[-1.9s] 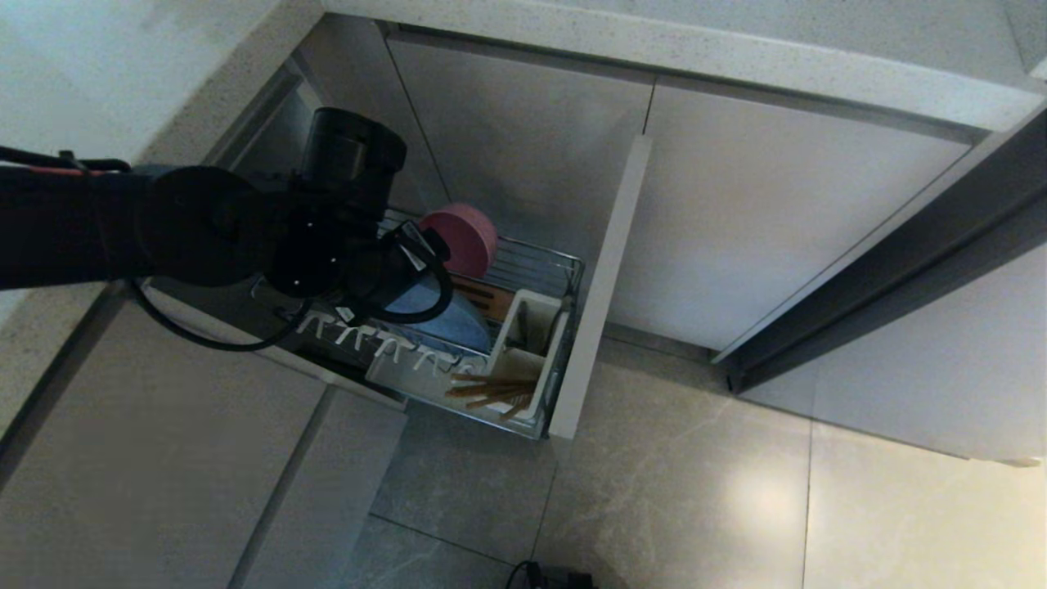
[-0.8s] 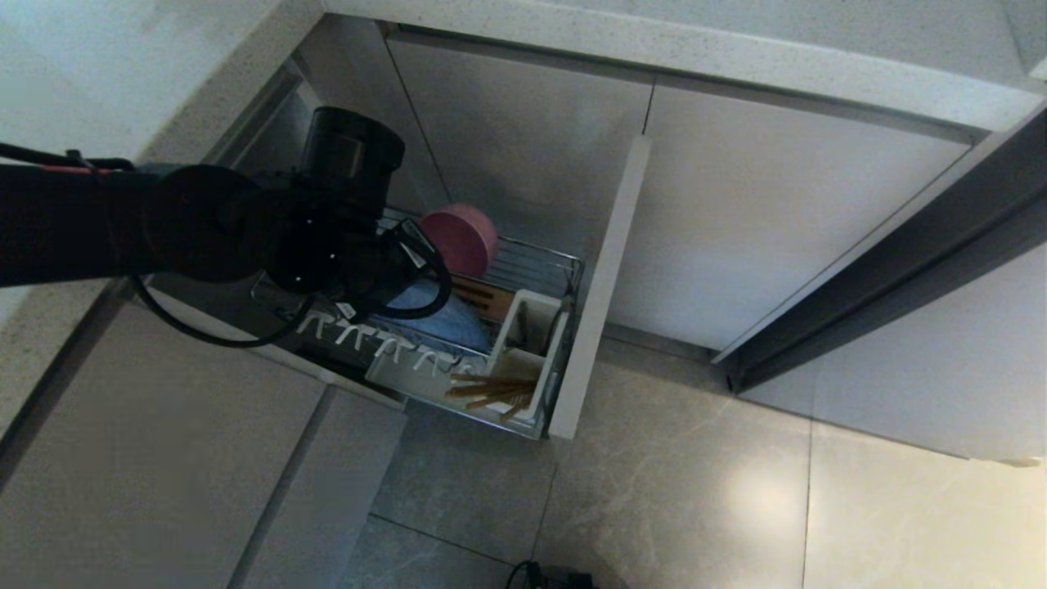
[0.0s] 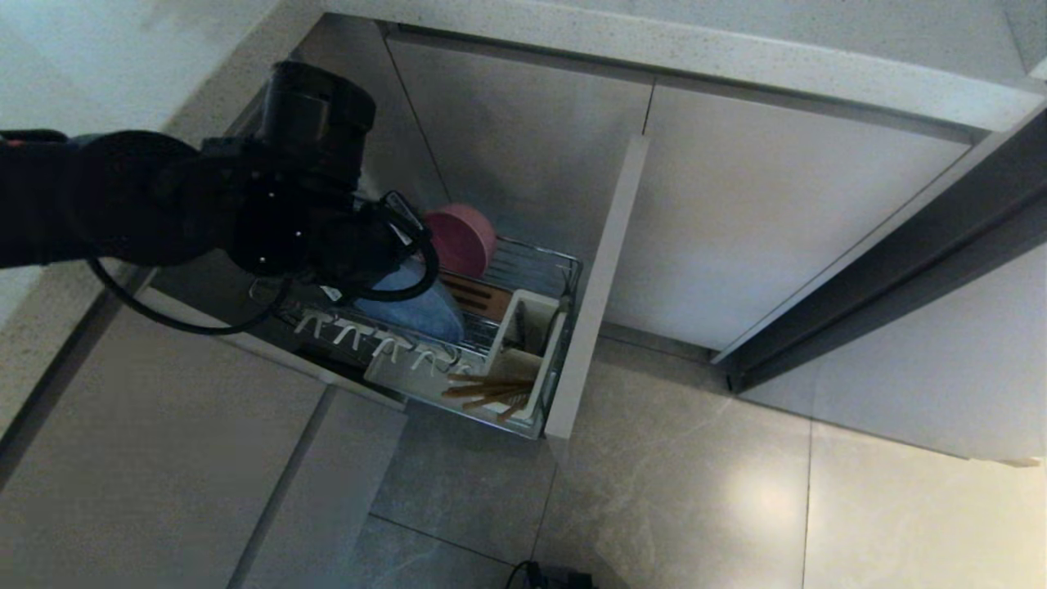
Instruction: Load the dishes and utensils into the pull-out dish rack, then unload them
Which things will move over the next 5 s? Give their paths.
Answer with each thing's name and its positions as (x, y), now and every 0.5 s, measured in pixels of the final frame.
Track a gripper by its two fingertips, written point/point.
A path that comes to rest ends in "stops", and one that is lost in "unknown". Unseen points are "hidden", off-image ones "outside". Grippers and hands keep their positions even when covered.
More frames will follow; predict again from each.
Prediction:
blue plate: (386, 286) (340, 251) (366, 237) (388, 180) (321, 61) (235, 1) hidden hidden hidden hidden hidden
robot's left gripper: (398, 258)/(409, 250) (411, 223)/(415, 220) (447, 208)/(451, 205) (471, 151)/(476, 147) (390, 30)/(397, 27) outside outside (53, 27)/(61, 30) outside outside outside

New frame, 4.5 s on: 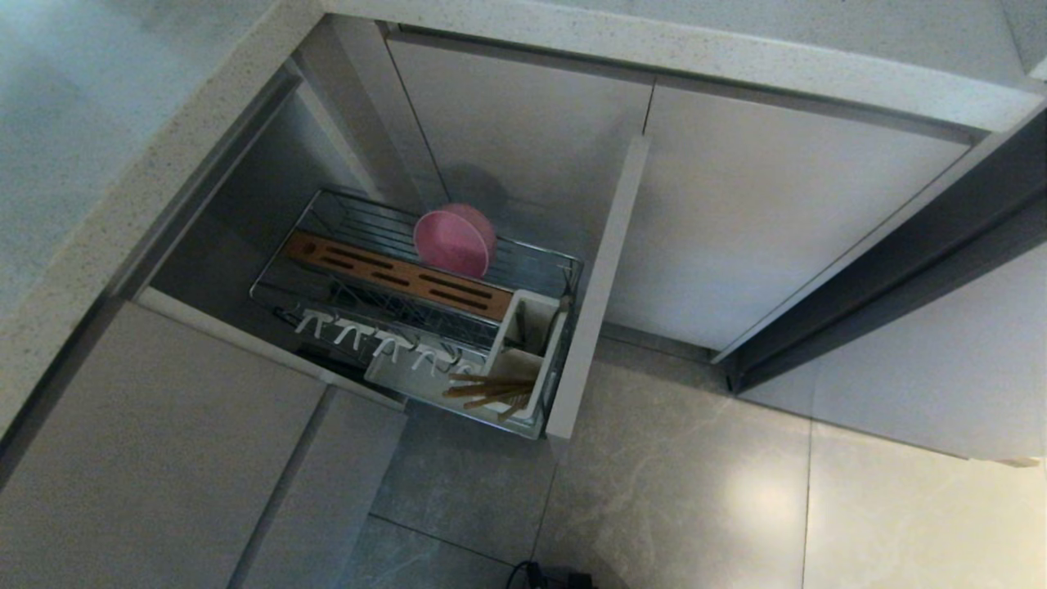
robot's left gripper: outside outside outside outside outside outside outside outside outside outside (42, 148)/(44, 145)

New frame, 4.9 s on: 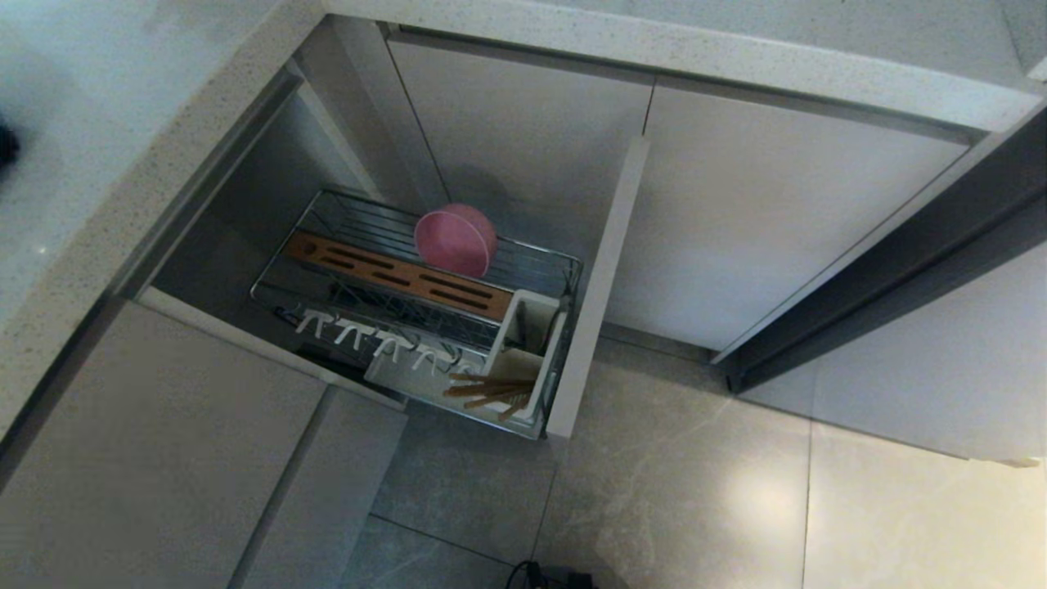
robot's left gripper: (4, 140)/(5, 137) (167, 173)/(168, 171) (311, 214)/(312, 213) (377, 220)/(378, 219) (416, 215)/(417, 214) (410, 230)/(440, 203) (408, 230)/(454, 186) (413, 245)/(463, 193) (428, 245)/(478, 195) (439, 242)/(489, 196) (441, 245)/(492, 202)

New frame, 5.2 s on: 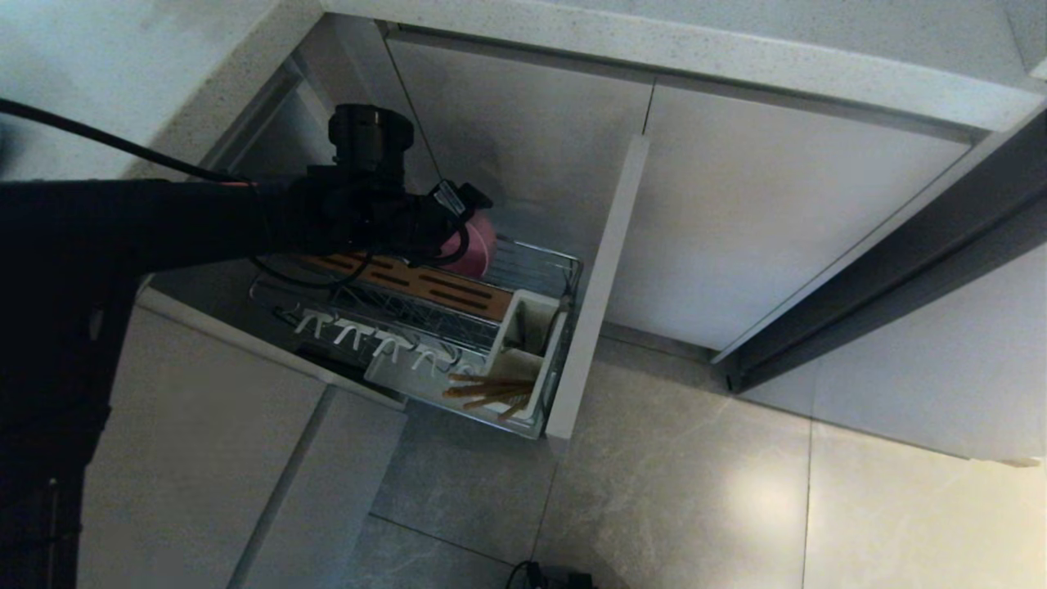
pink bowl: (455, 242) (455, 242) (446, 236) (437, 230) (428, 219) (411, 156) (384, 90) hidden hidden hidden hidden
robot's left gripper: (441, 245)/(492, 202) (447, 241)/(485, 209) (463, 225)/(466, 223) (463, 219)/(466, 217) (470, 192)/(472, 190) (470, 133)/(473, 130) outside outside outside outside outside

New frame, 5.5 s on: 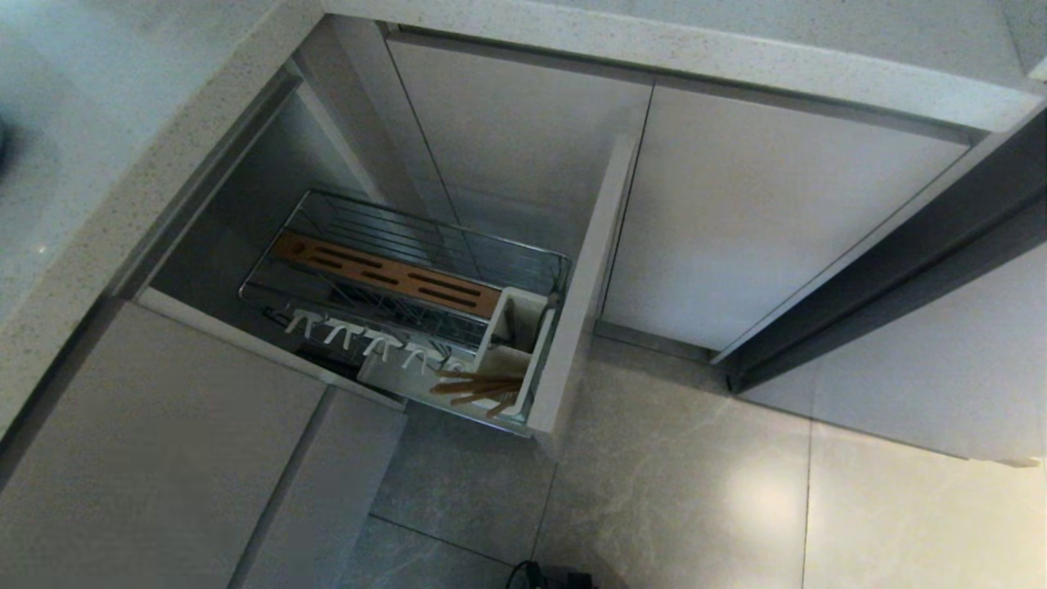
robot's left gripper: outside outside outside outside outside outside outside outside outside (77, 310)/(79, 309) (228, 368)/(230, 367)

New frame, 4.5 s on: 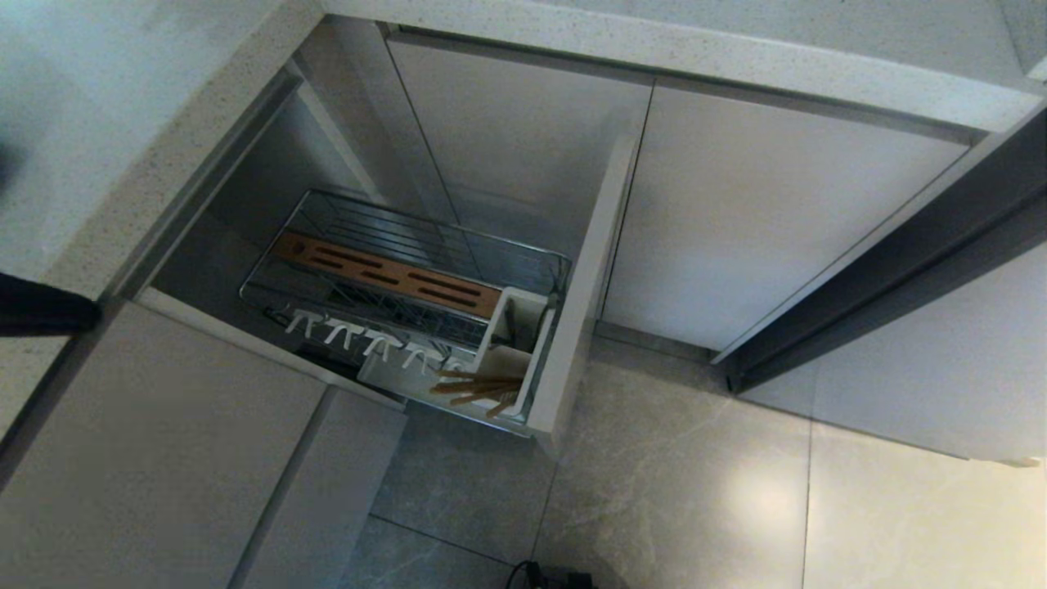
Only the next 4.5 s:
robot's left gripper: (89, 315)/(91, 314) (238, 369)/(240, 369) (338, 360)/(340, 360) (403, 325)/(405, 324) (447, 305)/(448, 304) (468, 316)/(498, 307) (455, 320)/(513, 305) (466, 318)/(531, 302) (476, 327)/(544, 311) (475, 329)/(544, 313)

